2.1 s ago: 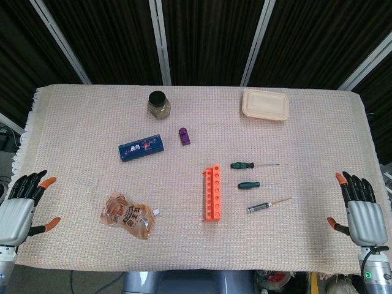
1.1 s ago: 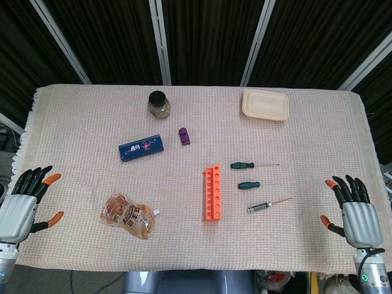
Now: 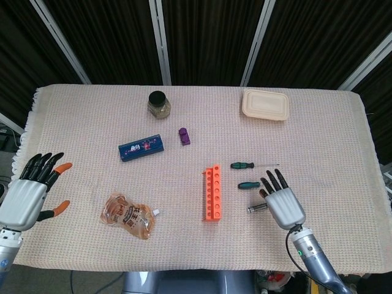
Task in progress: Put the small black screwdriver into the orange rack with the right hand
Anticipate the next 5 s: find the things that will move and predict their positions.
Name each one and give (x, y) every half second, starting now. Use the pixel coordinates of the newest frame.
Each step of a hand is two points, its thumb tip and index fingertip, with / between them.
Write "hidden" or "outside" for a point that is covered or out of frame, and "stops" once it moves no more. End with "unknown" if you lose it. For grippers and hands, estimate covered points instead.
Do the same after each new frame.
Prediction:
small black screwdriver with silver cap: (265, 206) (265, 206) (265, 206) (264, 205) (264, 202) (259, 204) (251, 206) (243, 200) (237, 201) (232, 200) (229, 199)
left robot hand: (69, 202)/(72, 165) (70, 198)/(73, 160) (69, 199)/(72, 162) (69, 199)/(72, 162) (69, 199)/(72, 162) (71, 200)/(74, 163) (78, 205)/(83, 168) (83, 210)/(90, 175) (82, 209)/(88, 174) stops
right robot hand: (267, 208)/(262, 195) (255, 211)/(251, 202) (252, 211)/(247, 203) (251, 210)/(248, 202) (251, 210)/(248, 203) (252, 210)/(249, 204) (248, 211)/(247, 204) (244, 203)/(244, 195) (239, 204)/(239, 195) (233, 204)/(233, 195) (229, 203)/(229, 194)

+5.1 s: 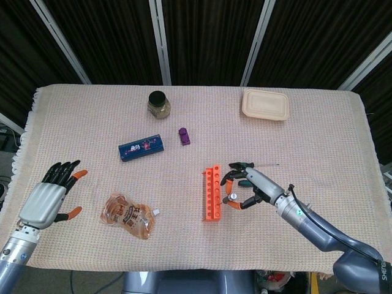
small black screwdriver with silver cap: (228, 199) (225, 204) (221, 205) (217, 203) (216, 201) (214, 202) (213, 203) (213, 204) (212, 204) (212, 203) (207, 203)
right robot hand: (228, 203)/(228, 194) (224, 208)/(223, 200) (219, 209)/(218, 201) (215, 207)/(214, 199) (214, 206)/(213, 197) (212, 208)/(211, 199) (211, 209)/(209, 199) (210, 209)/(209, 199) (210, 209)/(209, 198) (210, 208)/(208, 197) (213, 207)/(208, 195)

